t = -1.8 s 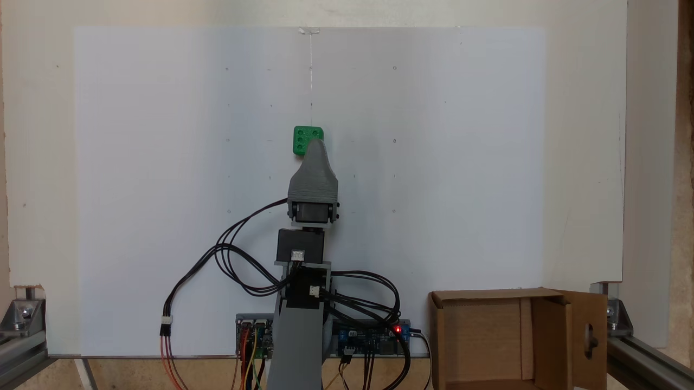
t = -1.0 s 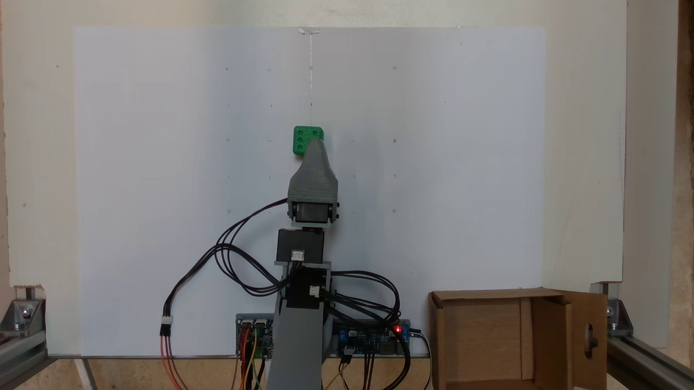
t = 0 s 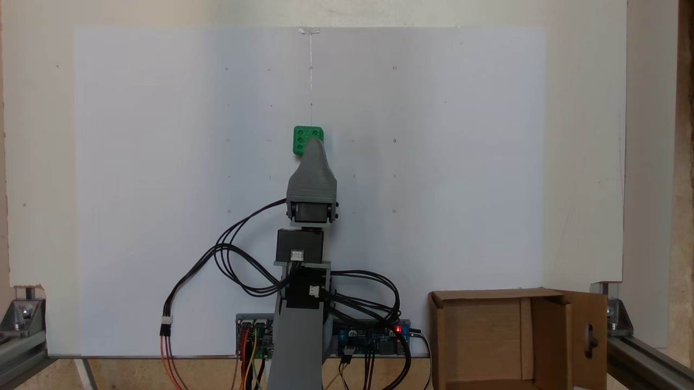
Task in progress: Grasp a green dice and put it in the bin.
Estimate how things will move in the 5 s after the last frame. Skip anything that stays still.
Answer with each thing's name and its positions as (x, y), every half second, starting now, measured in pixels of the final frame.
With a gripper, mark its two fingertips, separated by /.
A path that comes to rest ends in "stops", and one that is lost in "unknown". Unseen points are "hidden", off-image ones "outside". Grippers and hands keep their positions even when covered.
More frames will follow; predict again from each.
gripper: (312, 146)/(314, 150) (301, 100)/(303, 120) (303, 114)/(301, 152) (305, 116)/(301, 165) (309, 106)/(303, 153) (312, 105)/(307, 150) (314, 109)/(308, 153) (315, 114)/(309, 156) (316, 109)/(310, 151) stops

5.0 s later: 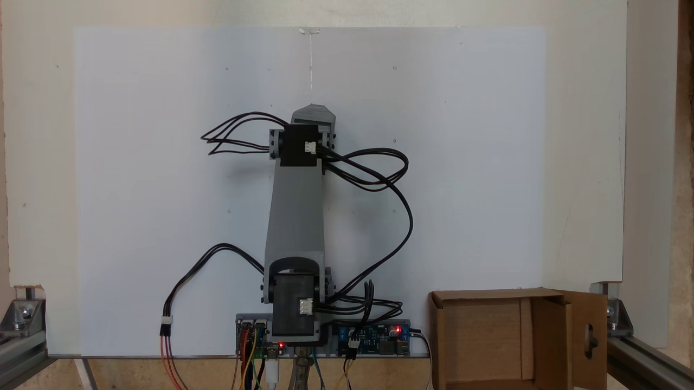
green dice: hidden hidden hidden hidden hidden (501, 312) (509, 333) (519, 334) stops
gripper: (316, 110)/(311, 149) (314, 117)/(310, 149) (312, 128)/(310, 148) (341, 99)/(333, 124) (509, 228)/(485, 239) (534, 318)/(510, 321) (529, 337)/(506, 340) (575, 336)/(527, 340) (517, 132)/(470, 162) (297, 86)/(298, 126) (303, 86)/(304, 112)

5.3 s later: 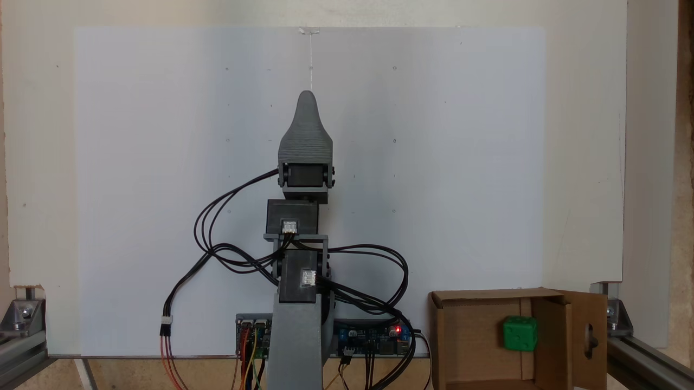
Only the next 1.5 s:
gripper: (304, 92)/(305, 109) (306, 114)/(307, 124) (306, 144)/(307, 144) (306, 149)/(307, 149)

